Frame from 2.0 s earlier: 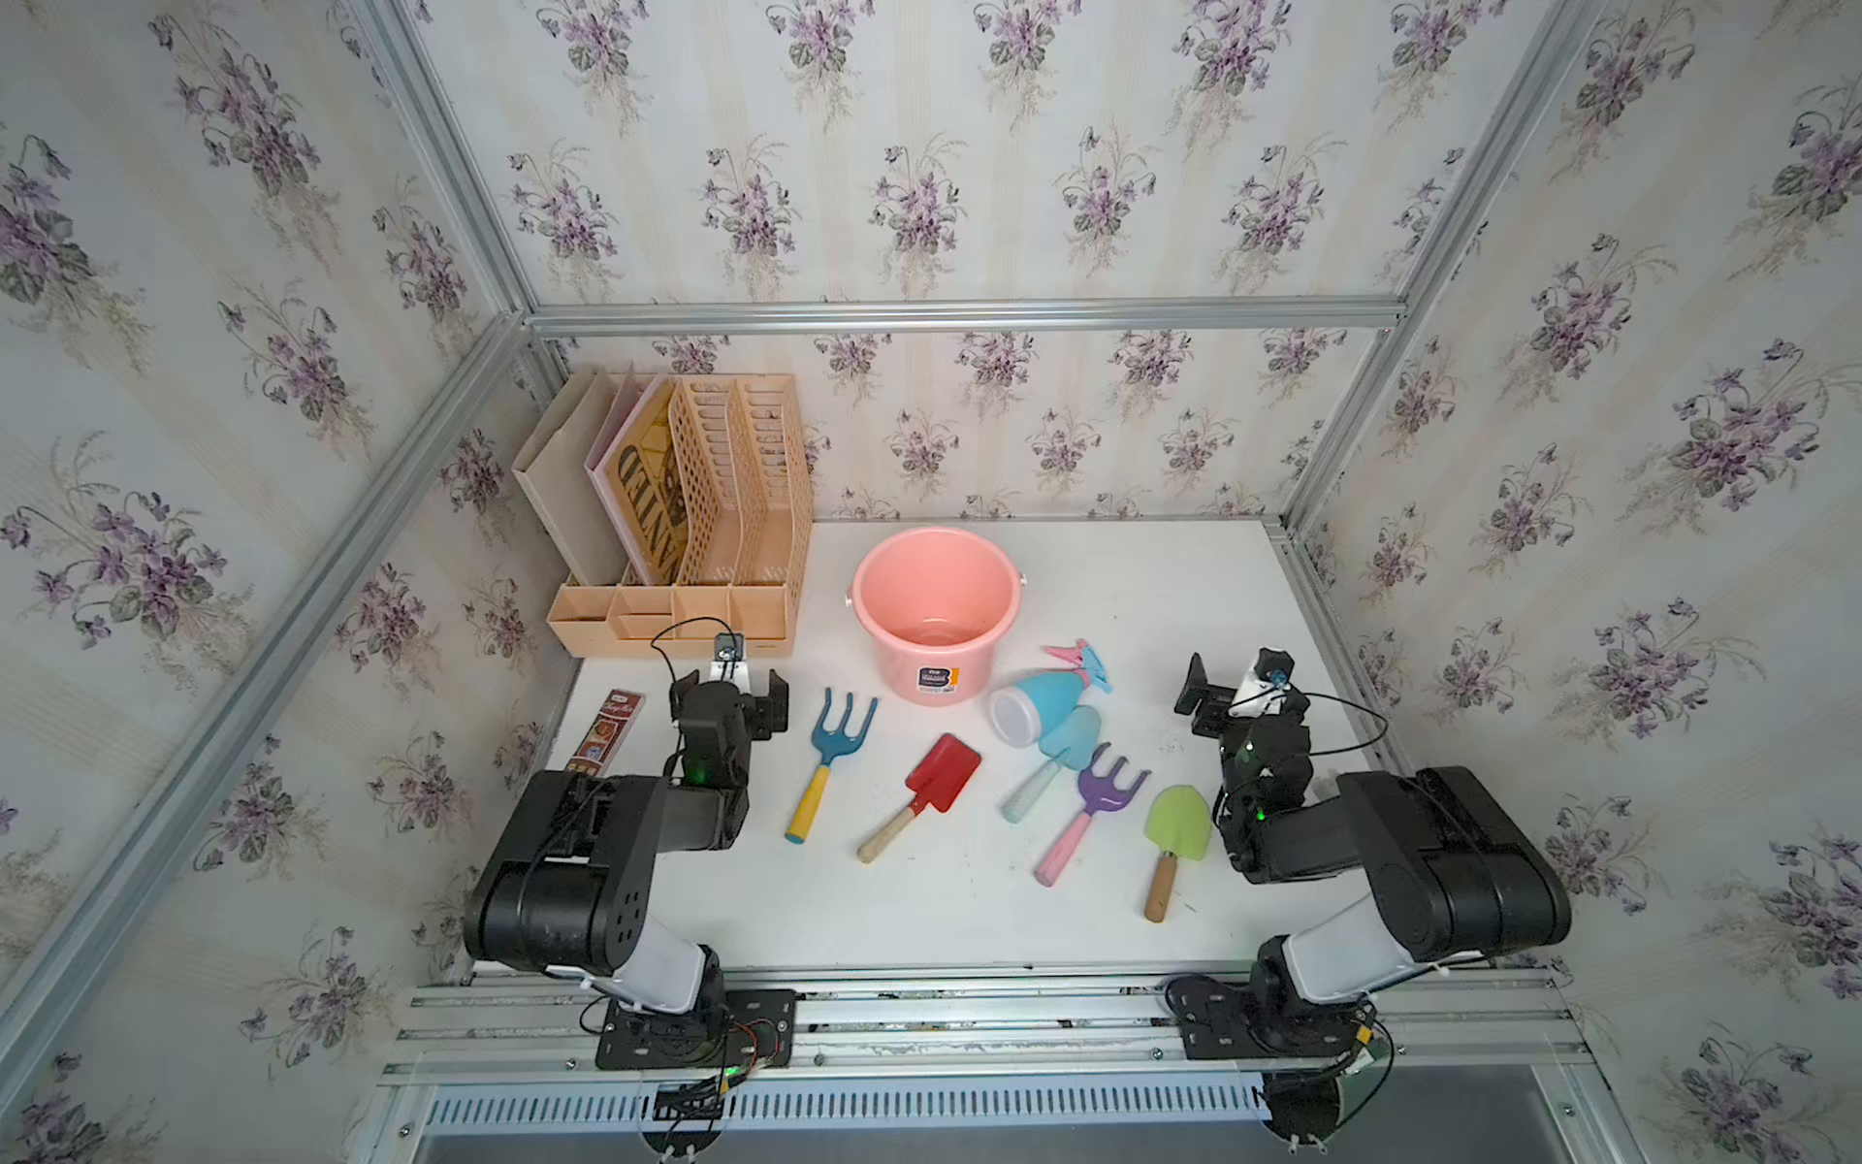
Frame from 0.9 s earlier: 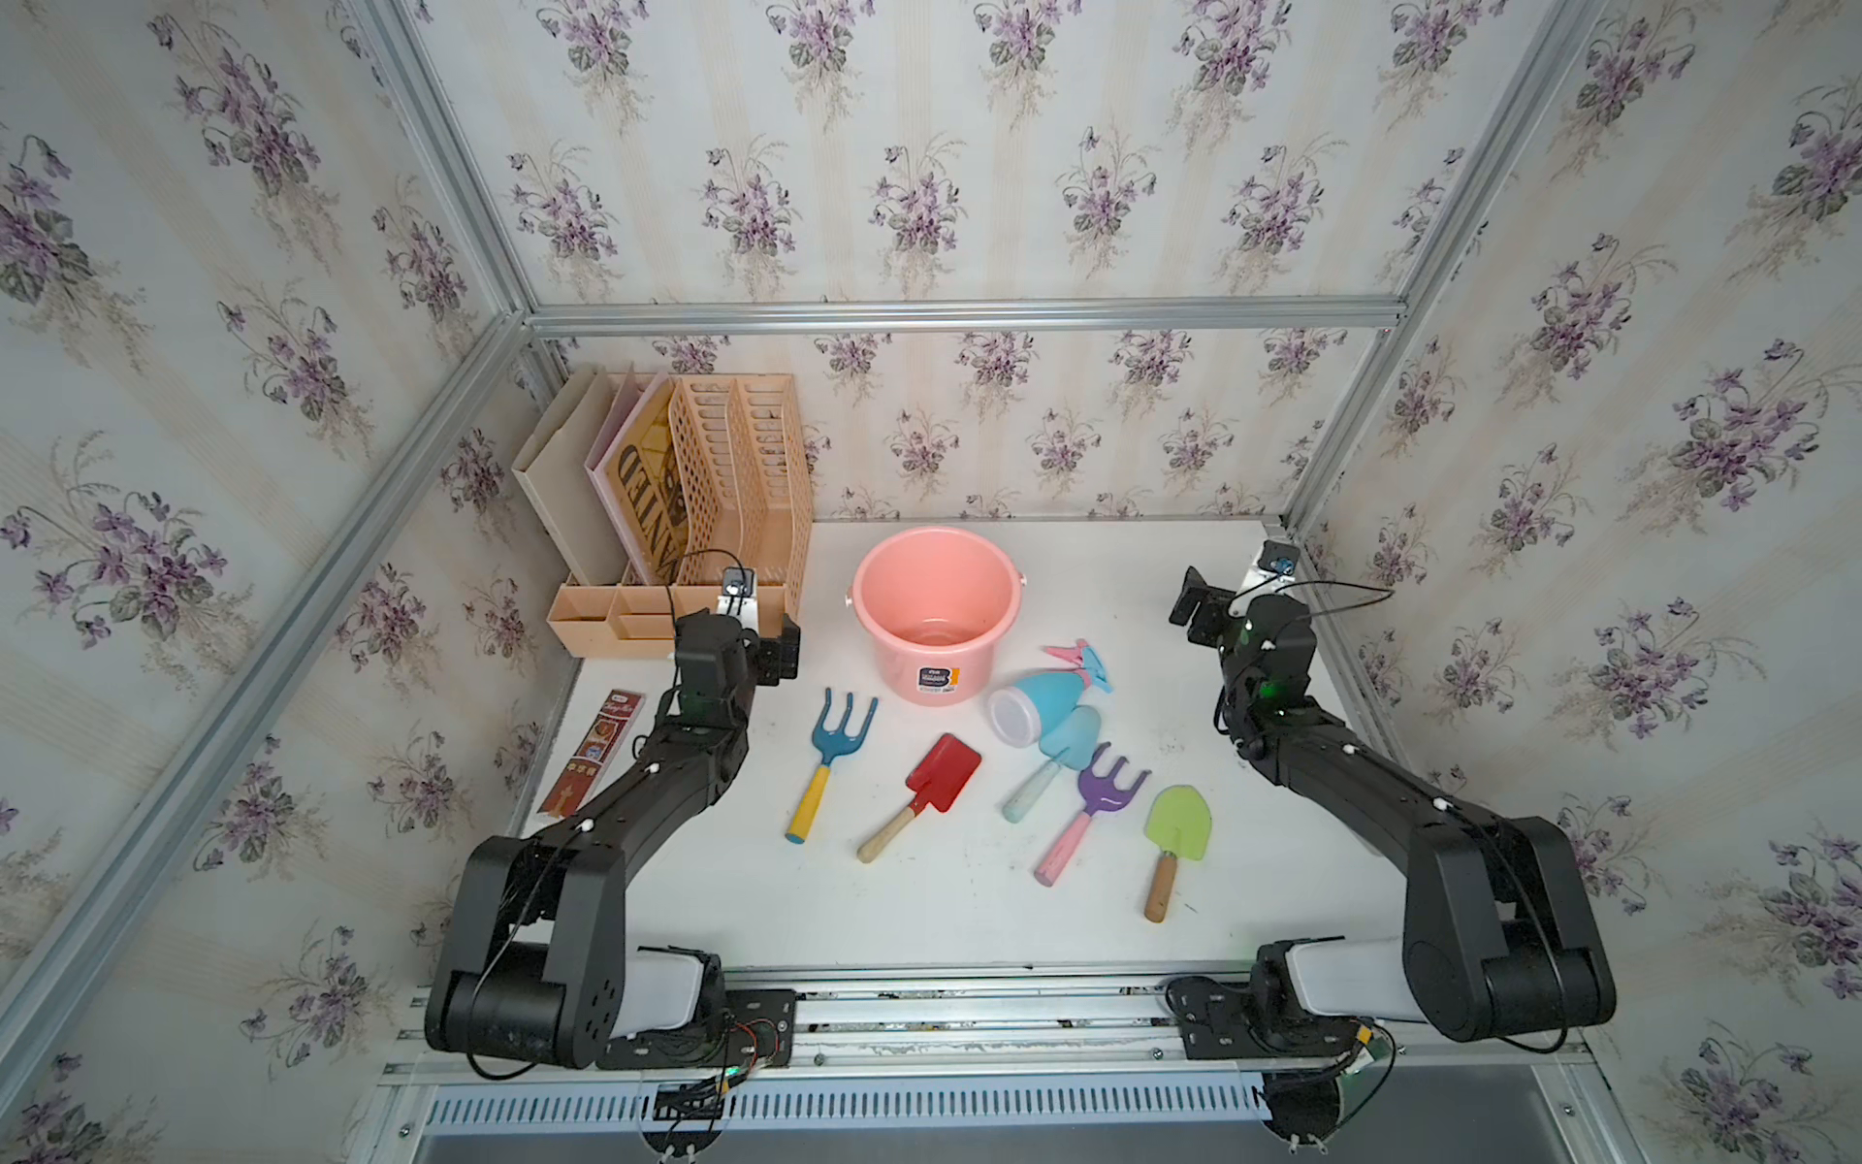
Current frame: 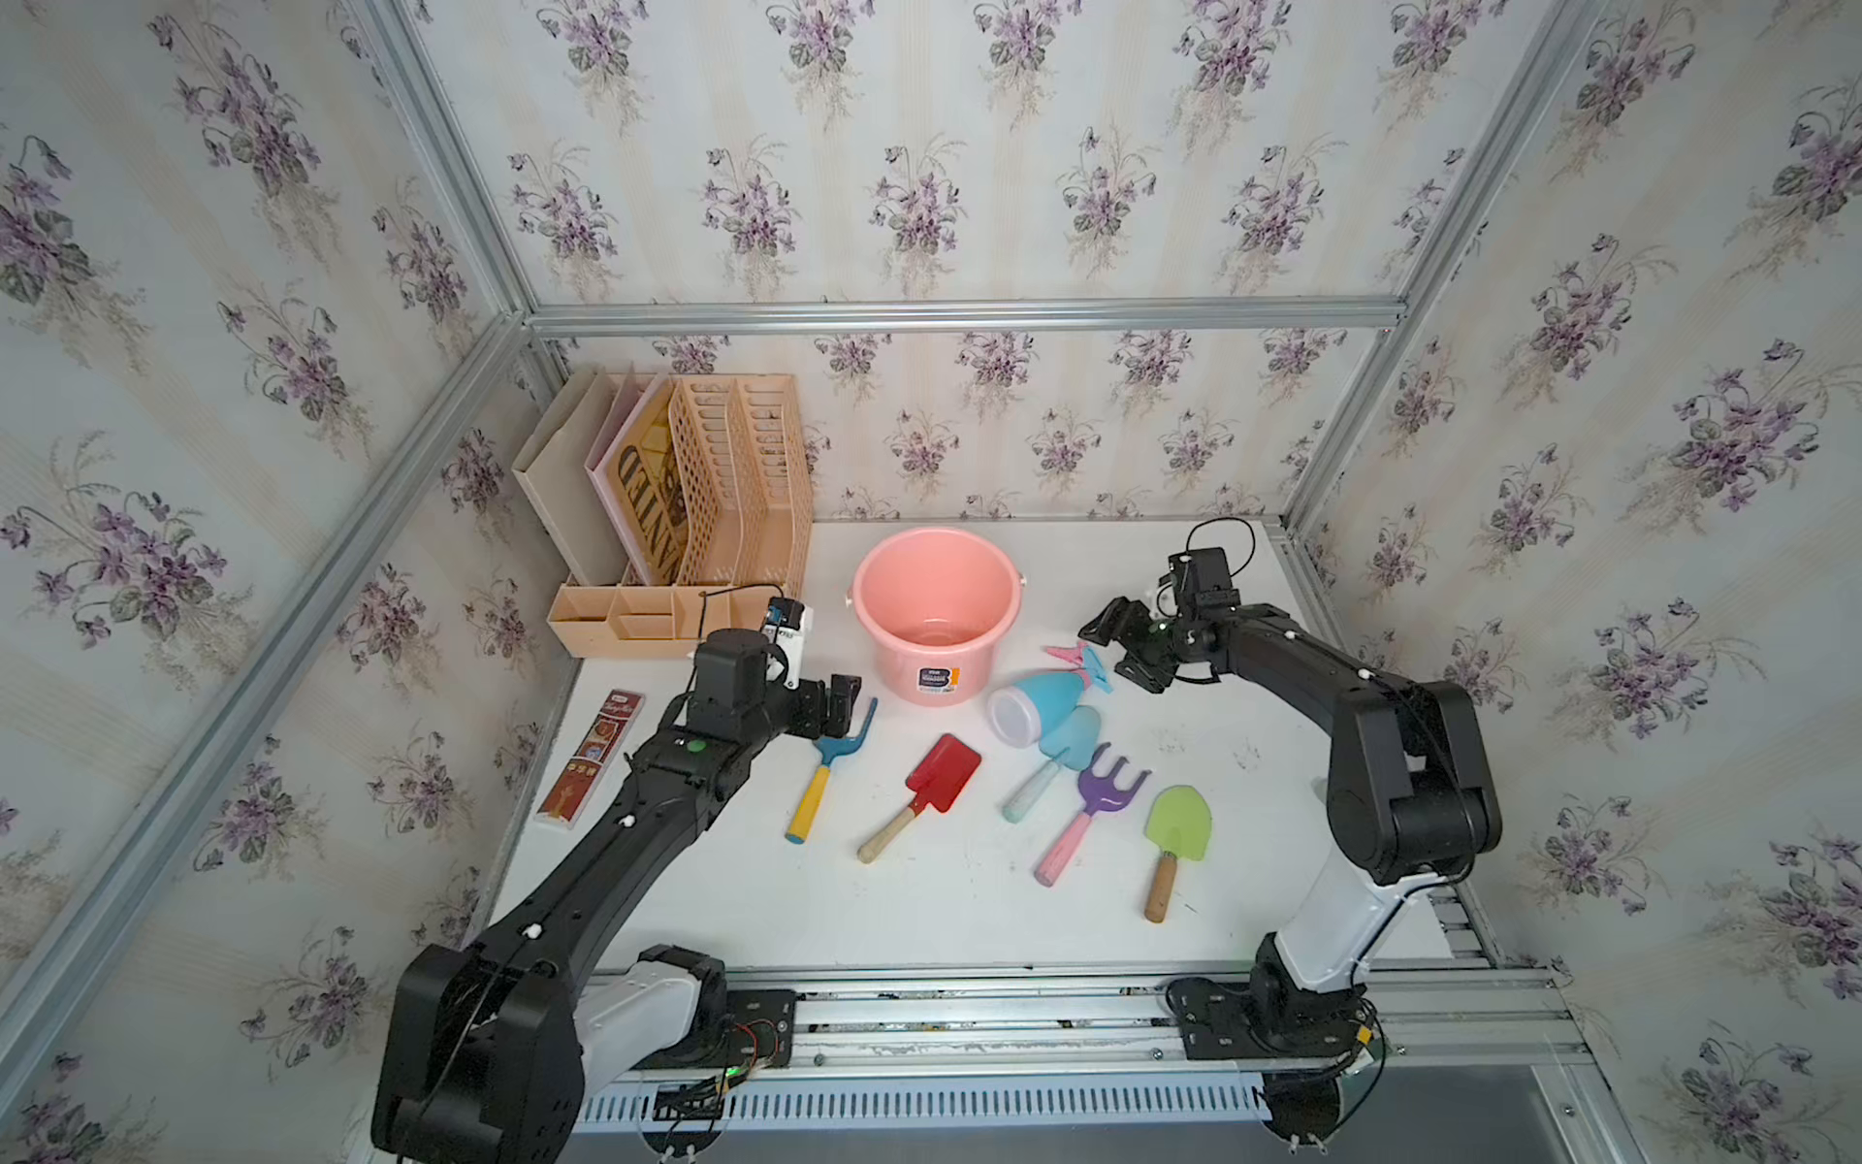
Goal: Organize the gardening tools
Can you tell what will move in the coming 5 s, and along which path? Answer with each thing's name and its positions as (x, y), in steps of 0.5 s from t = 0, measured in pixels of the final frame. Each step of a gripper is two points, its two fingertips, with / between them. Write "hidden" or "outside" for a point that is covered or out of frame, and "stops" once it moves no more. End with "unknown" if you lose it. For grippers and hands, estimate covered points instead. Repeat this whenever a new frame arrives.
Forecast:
blue spray bottle: (1044, 695) (1044, 695) (1045, 697) (1049, 702) (1065, 697) (1091, 642) (1132, 588) (1135, 569) stops
robot's left gripper: (791, 670)/(858, 682) (791, 679)/(858, 691) (786, 682)/(854, 693) (782, 683)/(850, 694) (776, 682)/(845, 692) (771, 683)/(841, 692) (765, 690)/(836, 697) (757, 693)/(829, 700) stops
robot's right gripper: (1080, 633)/(1114, 667) (1071, 655)/(1110, 694) (1071, 664)/(1104, 694) (1067, 676)/(1089, 696) (1087, 667)/(1102, 680) (1119, 593)/(1135, 606) (1172, 523)/(1191, 534) (1140, 508)/(1158, 516) (1140, 509)/(1158, 516) (1143, 522)/(1161, 530) (1126, 528)/(1175, 548)

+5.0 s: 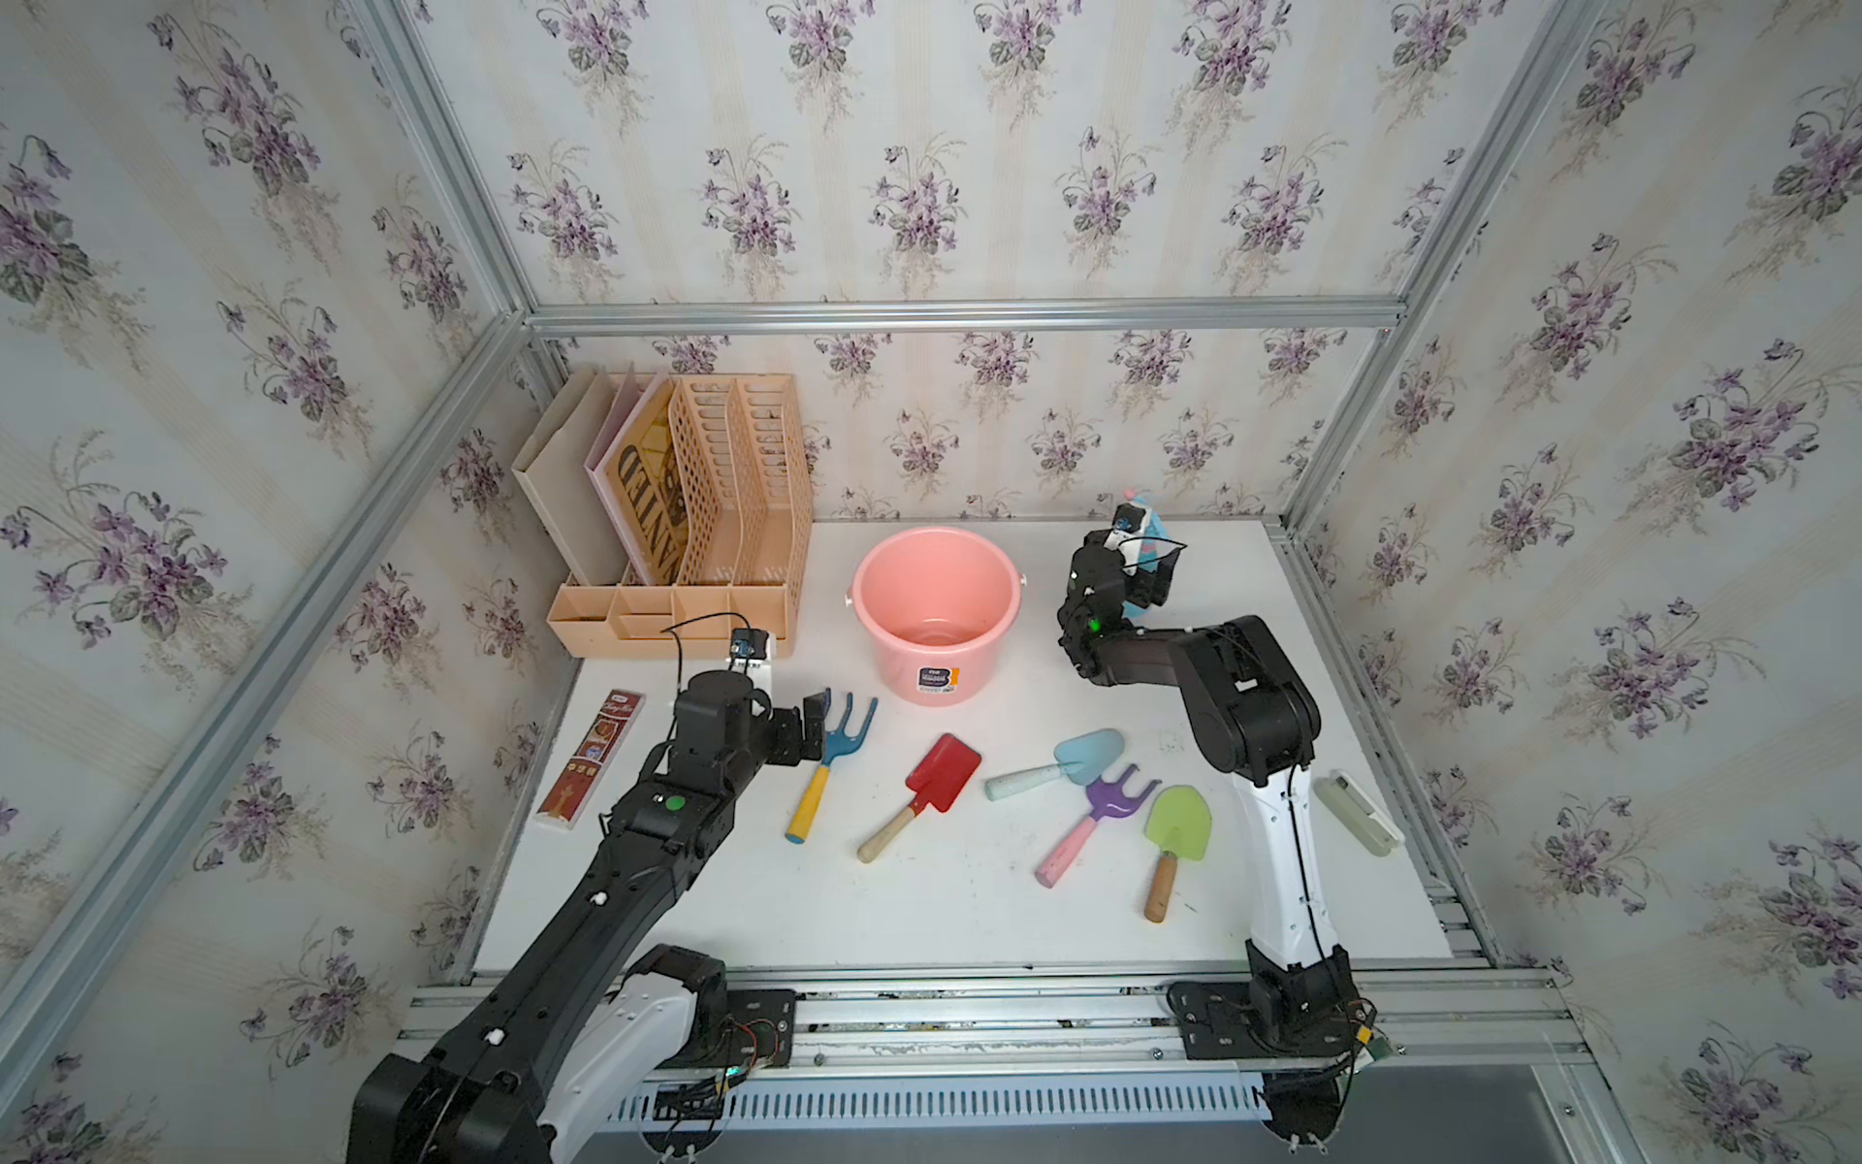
blue hand fork with yellow handle: (826, 760) (826, 760) (826, 760) (826, 760) (826, 760) (826, 760) (826, 760) (826, 760) (825, 761) (814, 764) (790, 744)
robot's left gripper: (748, 692)/(822, 698) (749, 690)/(823, 697) (749, 690)/(824, 697) (752, 691)/(826, 698) (769, 699)/(843, 711) (762, 747)/(828, 757) (781, 776)/(834, 785) (794, 782)/(836, 787) (820, 769)/(834, 770) (811, 767)/(822, 768) (777, 752)/(789, 753)
robot's right gripper: (1125, 528)/(1177, 550) (1117, 522)/(1181, 545) (1088, 538)/(1154, 554) (1096, 529)/(1165, 548) (1092, 618)/(1163, 636) (1077, 653)/(1145, 672) (1075, 661)/(1136, 683) (1089, 652)/(1148, 676) (1088, 659)/(1146, 684) (1076, 670)/(1124, 698) (1071, 668)/(1118, 695)

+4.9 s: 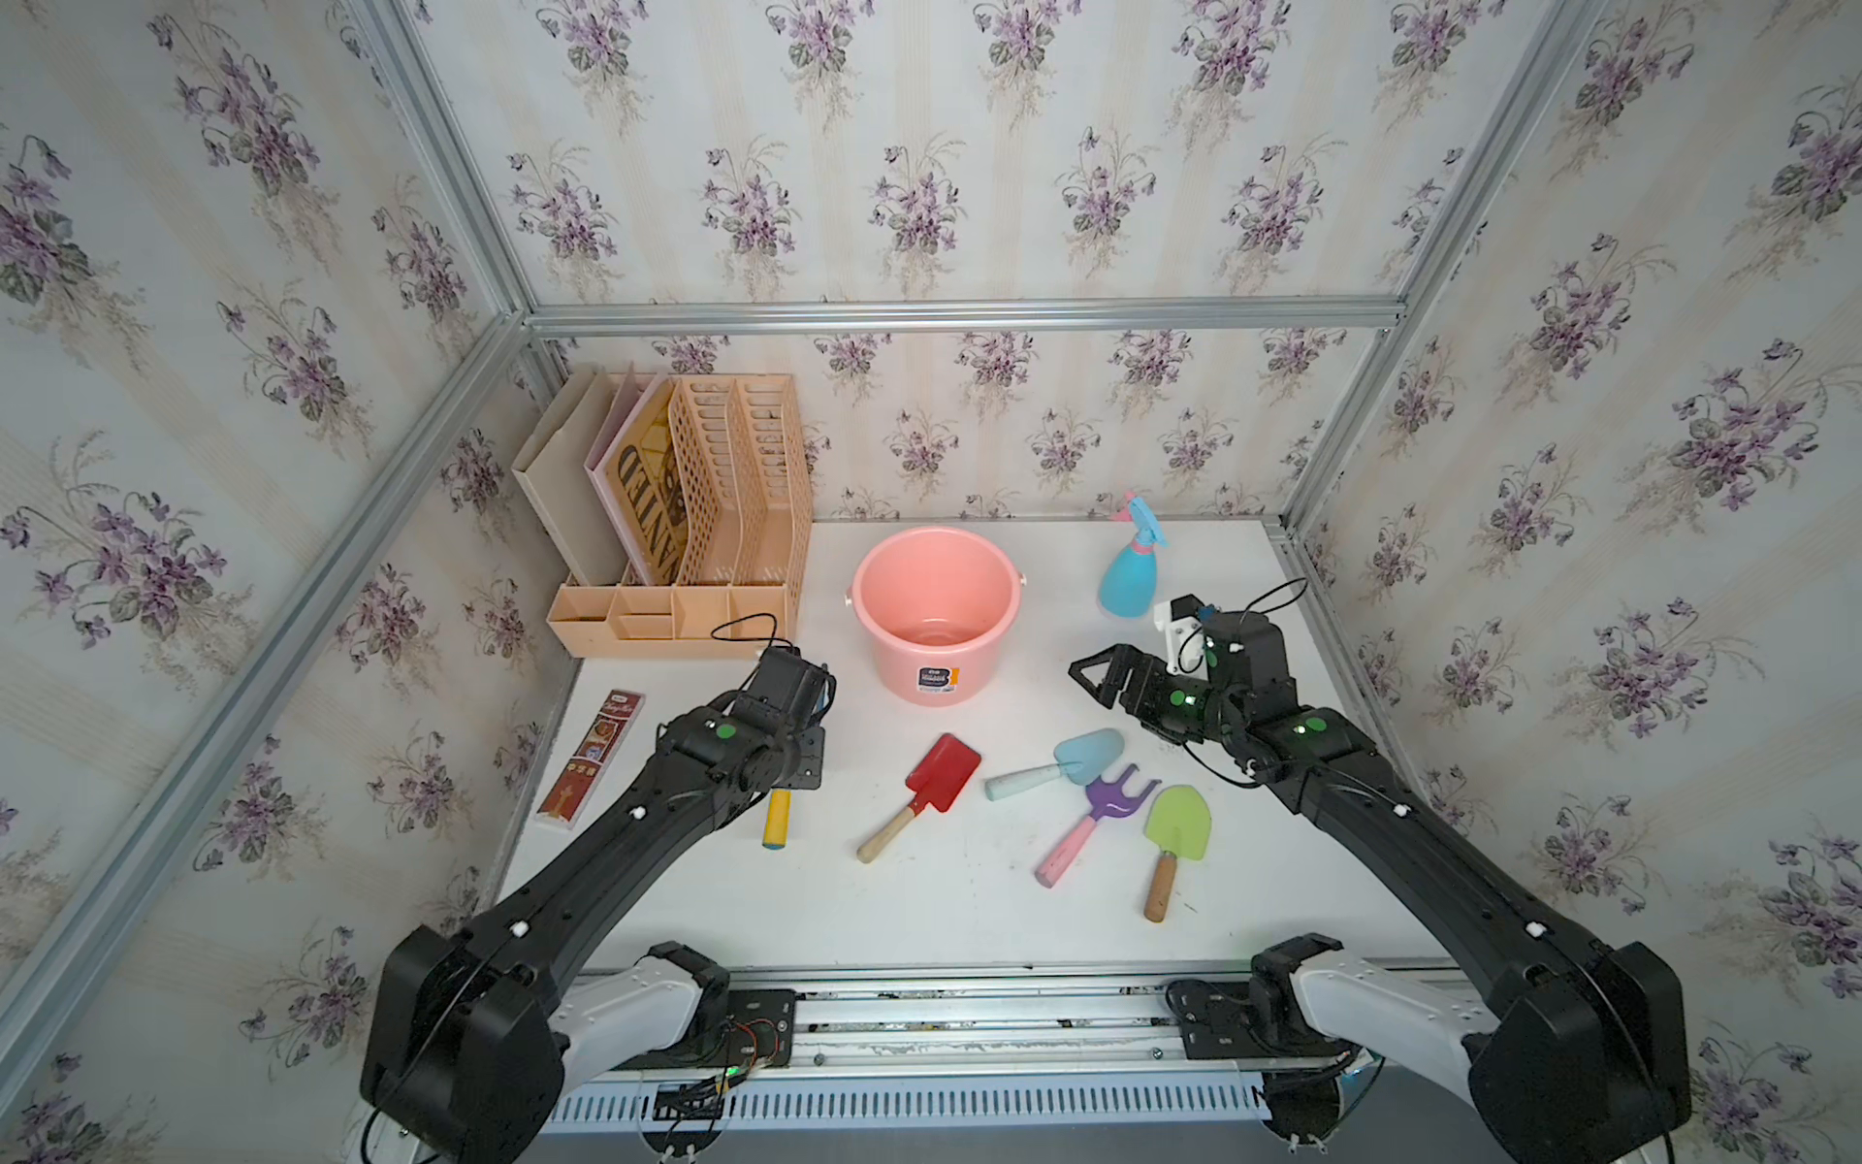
blue hand fork with yellow handle: (788, 757) (794, 693) (844, 597) (926, 545) (943, 553) (951, 562) (954, 570) (934, 617) stops
robot's left gripper: (783, 754)/(795, 754) (784, 693)/(797, 696) (841, 596)/(855, 601) (929, 529)/(941, 535) (947, 544)/(958, 548) (959, 553)/(969, 557) (961, 565)/(971, 569) (954, 567)/(976, 576) (943, 550)/(986, 568) (925, 560)/(981, 593) (912, 694)/(957, 733)

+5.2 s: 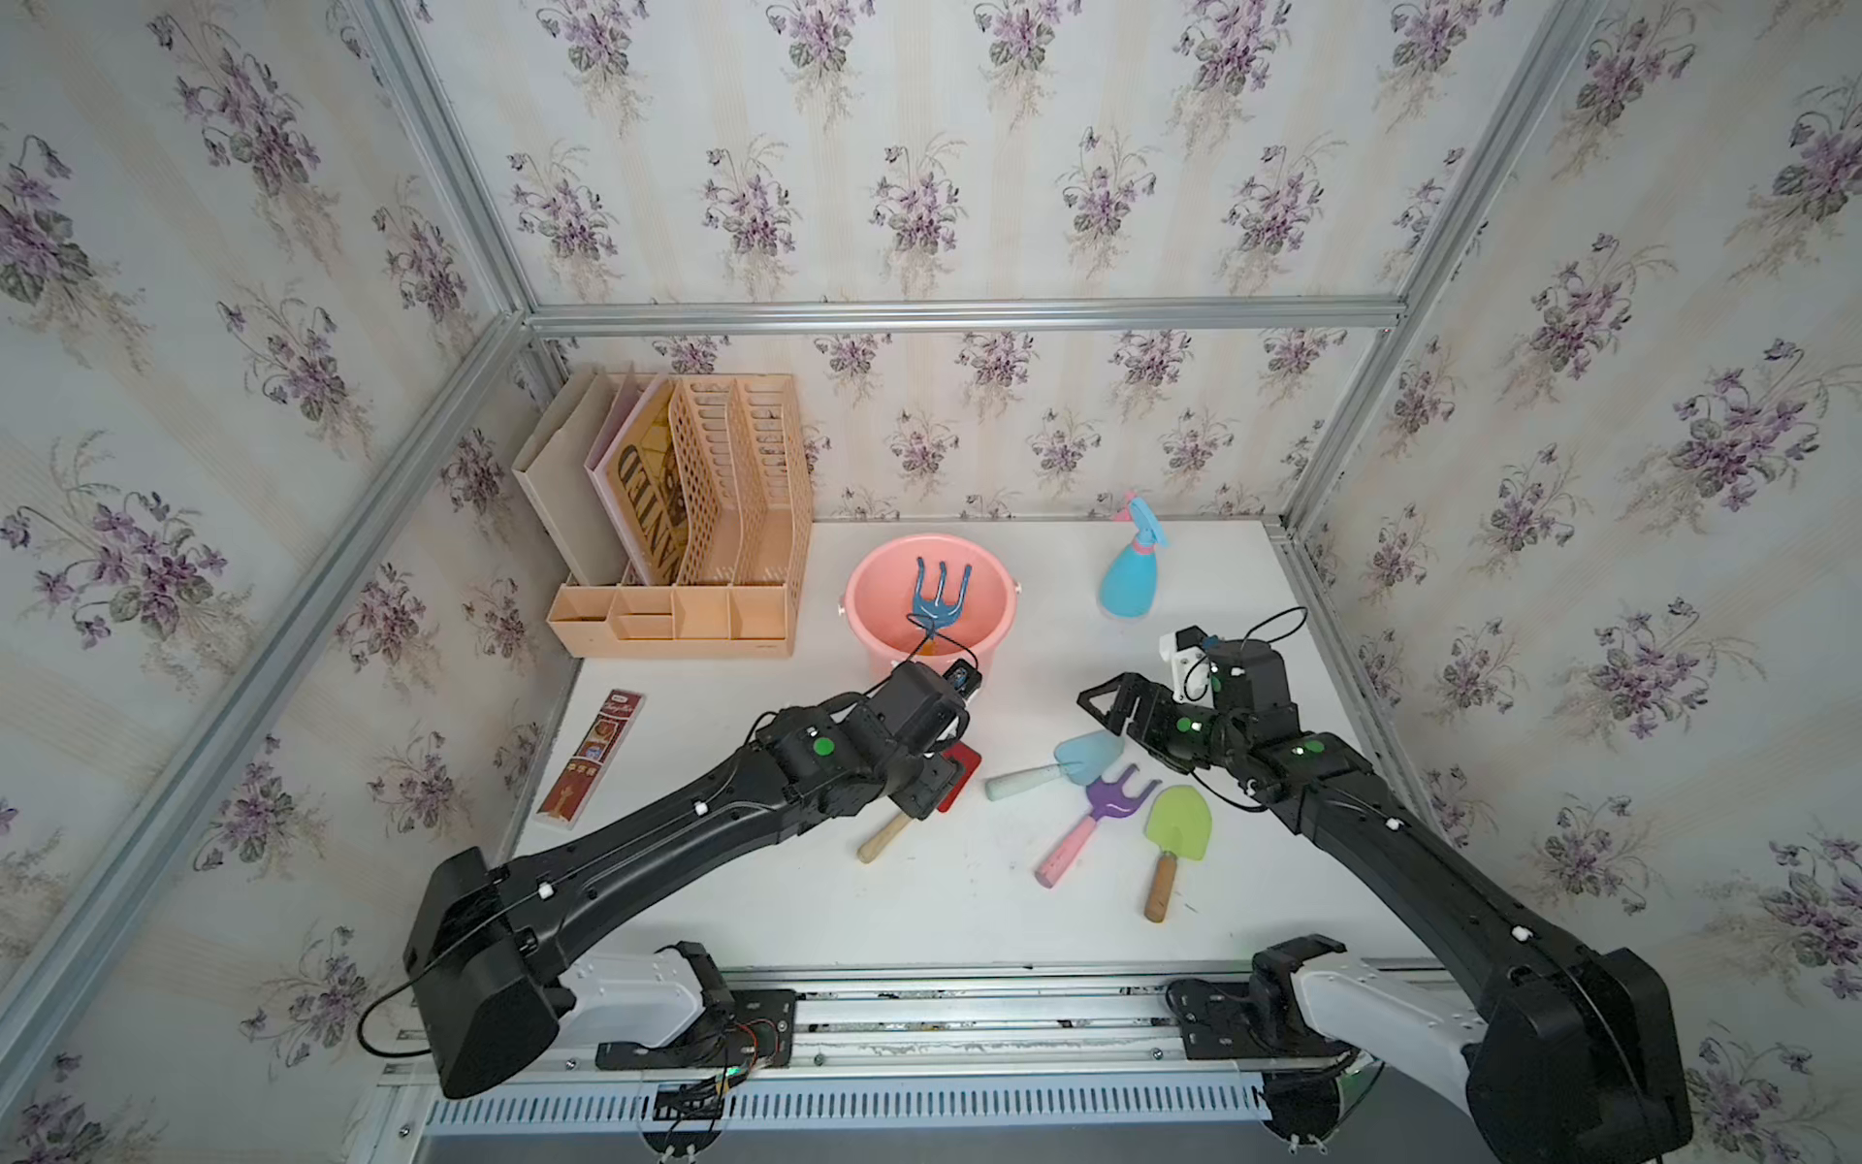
red shovel with wooden handle: (925, 792) (925, 792) (925, 792) (924, 793) (919, 799) (921, 773) (932, 695) (933, 587) (931, 530) (943, 550) (946, 550)
robot's left gripper: (903, 731)/(946, 770) (885, 802)/(924, 834) (893, 806)/(925, 832) (900, 808)/(919, 822) (897, 811)/(906, 817) (905, 805)/(916, 814) (923, 704)/(934, 713) (931, 593)/(944, 600) (930, 547)/(942, 552) (942, 564)/(954, 568) (948, 562)/(959, 567)

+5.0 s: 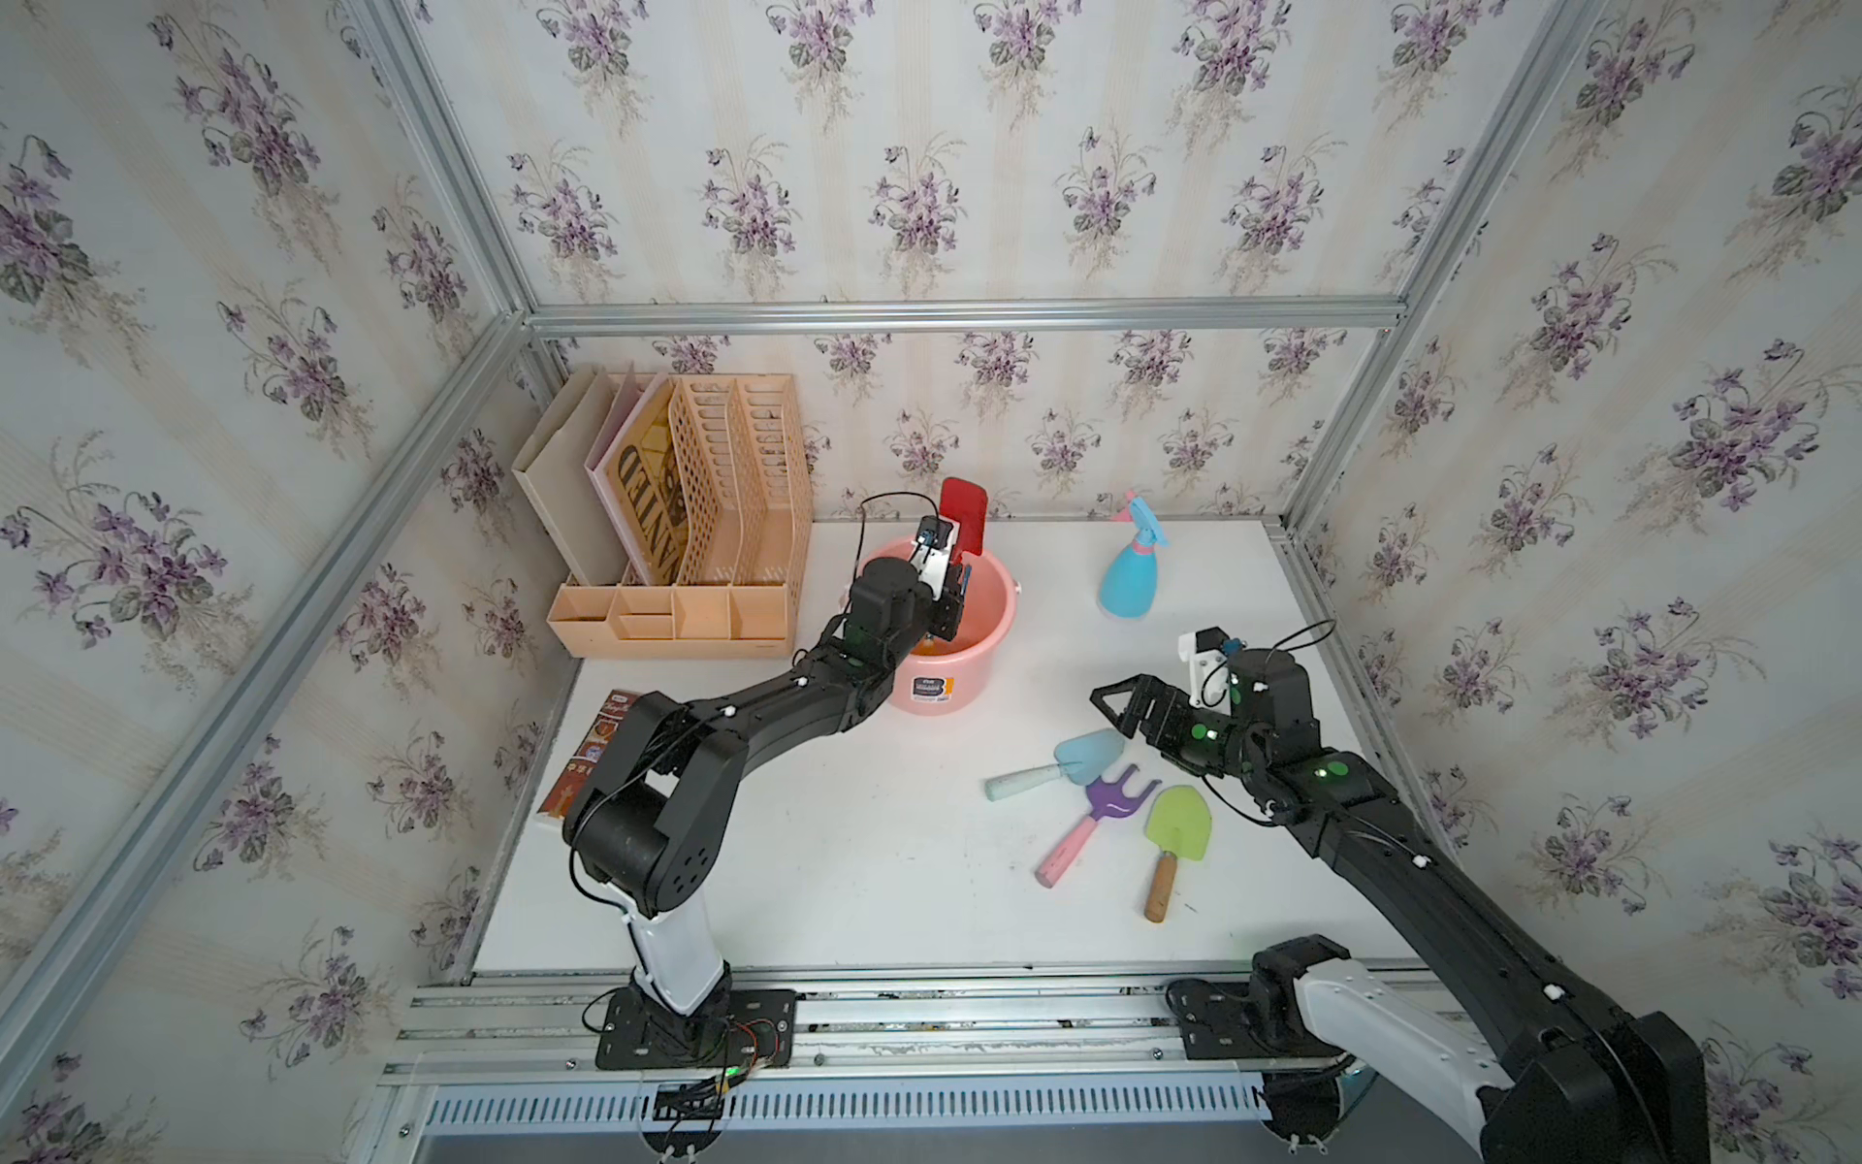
red shovel with wooden handle: (946, 550) (950, 563) (954, 588) (951, 614) stops
green trowel with wooden handle: (1173, 847) (1173, 847) (1173, 847) (1173, 847) (1173, 847) (1173, 847) (1173, 847) (1172, 846) (1173, 838) (1189, 807) (1176, 705)
robot's left gripper: (948, 562)/(959, 567) (950, 571)/(961, 576) (945, 571)/(968, 582) (934, 562)/(976, 581) (953, 532)/(1011, 568) (945, 625)/(996, 667) (926, 701)/(973, 742) (920, 715)/(967, 752) (920, 711)/(967, 748) (917, 710)/(965, 746) (884, 712)/(936, 737)
robot's right gripper: (1094, 695)/(1140, 724) (1096, 694)/(1142, 723) (1098, 693)/(1144, 722) (1099, 694)/(1146, 724) (1120, 757)/(1178, 788) (1144, 837)/(1212, 871) (1142, 859)/(1191, 886) (1141, 858)/(1180, 881) (1155, 856)/(1164, 861) (1181, 827)/(1196, 838) (1170, 714)/(1185, 722)

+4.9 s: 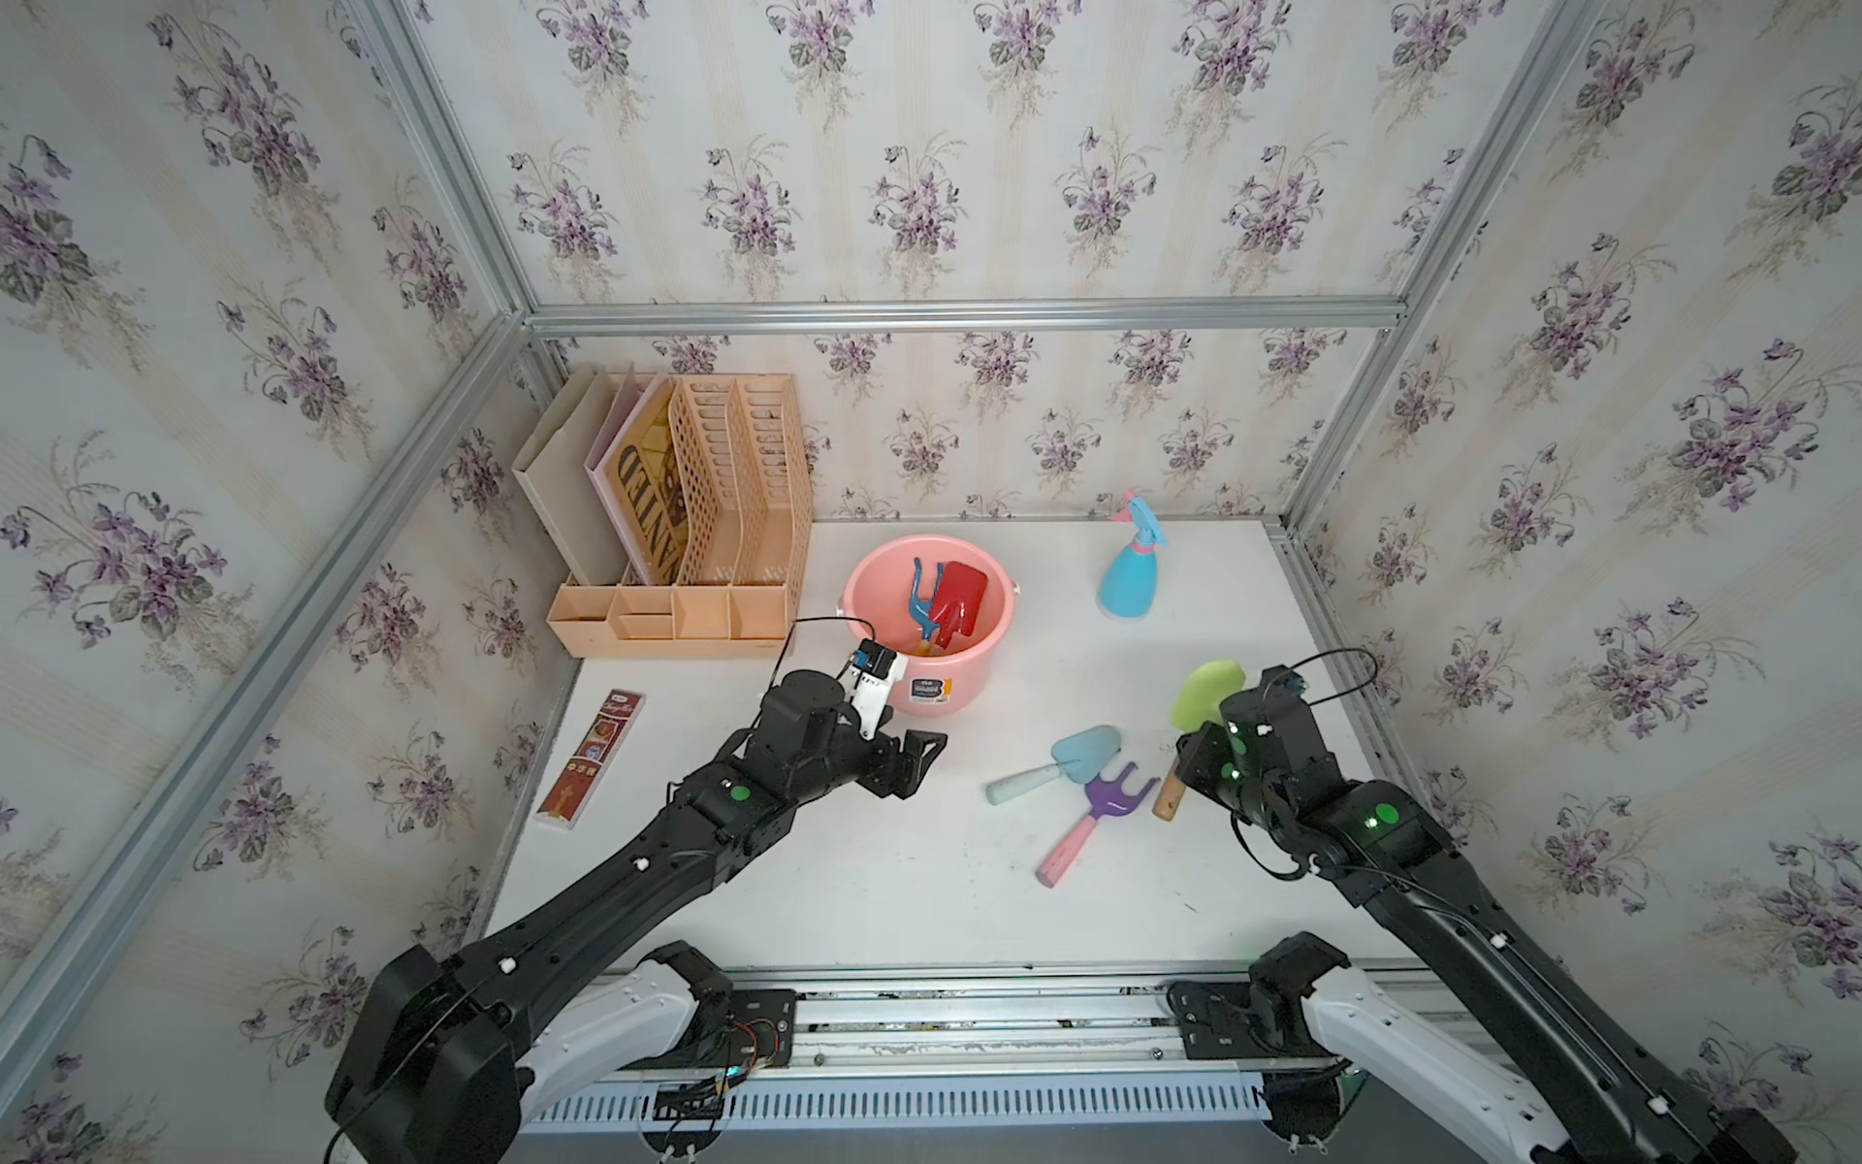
green trowel with wooden handle: (1196, 730) (1097, 605) (1001, 535) (944, 535) (932, 554) (915, 614) stops
robot's left gripper: (893, 712)/(944, 739) (864, 730)/(918, 747) (853, 733)/(908, 748) (849, 736)/(905, 749) (847, 736)/(904, 751) (846, 733)/(903, 747) (854, 732)/(910, 748) (918, 736)/(968, 772) (984, 750)/(1022, 802) (1002, 764)/(1031, 811) (1006, 775)/(1027, 809)
robot's right gripper: (1181, 742)/(1196, 751) (1085, 623)/(1102, 626) (988, 543)/(1004, 544) (927, 554)/(941, 554) (927, 570)/(941, 570) (921, 570)/(949, 569) (941, 545)/(979, 546) (1000, 593)/(1053, 600) (1081, 649)/(1134, 669) (1119, 670)/(1169, 699) (1124, 676)/(1172, 707)

